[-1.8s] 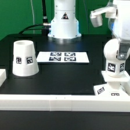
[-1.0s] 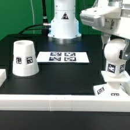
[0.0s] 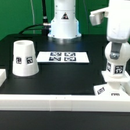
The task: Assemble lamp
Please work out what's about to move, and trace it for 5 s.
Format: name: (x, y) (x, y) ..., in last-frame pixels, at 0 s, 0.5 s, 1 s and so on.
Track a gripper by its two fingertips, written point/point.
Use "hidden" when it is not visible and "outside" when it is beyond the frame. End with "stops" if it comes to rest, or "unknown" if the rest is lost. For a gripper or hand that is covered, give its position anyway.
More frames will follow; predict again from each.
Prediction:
gripper: (115, 57)/(115, 51) (110, 56)/(121, 52) (106, 55)/(125, 53) (102, 53)/(127, 54) (105, 52)/(129, 55) (103, 51)/outside (105, 53)/outside (106, 56)/(129, 51) (109, 57)/(122, 50) (117, 60)/(118, 51) (125, 61)/(113, 52)

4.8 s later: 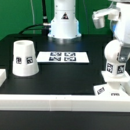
white lamp bulb: (117, 58) (117, 58) (117, 58) (116, 58) (117, 58) (117, 58) (117, 58) (115, 57) (114, 57) (112, 56) (110, 56)
white lamp base: (113, 88) (113, 88) (113, 88) (113, 87) (113, 87) (113, 87) (113, 87) (112, 87) (109, 86) (106, 86) (106, 86)
gripper: (123, 60)/(116, 51) (126, 61)/(110, 52) (124, 60)/(110, 53) (117, 59)/(115, 52) (112, 58)/(121, 53) (109, 57)/(125, 54) (104, 56)/(128, 55) (104, 55)/(129, 56) (103, 54)/(126, 57) (105, 51)/(124, 57) (103, 48)/(128, 54)

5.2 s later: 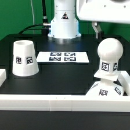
white conical lamp shade: (25, 59) (25, 59) (25, 59) (25, 59) (25, 59) (25, 59) (25, 59) (25, 59) (25, 59) (27, 58) (39, 54)
gripper: (102, 38)/outside (96, 32)/(124, 33) (79, 30)/(107, 29) (51, 27)/(77, 25) (36, 29)/(60, 26) (29, 30)/(52, 27) (28, 35)/(50, 32) (27, 42)/(48, 39) (26, 47)/(47, 45) (33, 47)/(40, 46) (39, 44)/(40, 44)

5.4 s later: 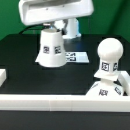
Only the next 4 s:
white lamp bulb: (110, 56) (110, 56) (110, 56) (110, 56) (110, 55) (109, 55) hidden (104, 56) (101, 56)
white lamp base: (106, 86) (106, 86) (106, 86) (106, 86) (105, 86) (104, 85) (103, 84) (100, 84) (98, 84)
white conical lamp shade: (52, 49) (69, 34) (69, 34) (92, 17) (111, 18) (112, 36) (106, 52) (103, 58) (100, 58)
gripper: (58, 36)/(59, 36) (78, 17)/(80, 17) (78, 18)/(80, 17) outside outside (125, 20)/(127, 19) (118, 34)/(119, 34) (112, 35)/(125, 33) (101, 23)/(129, 18)

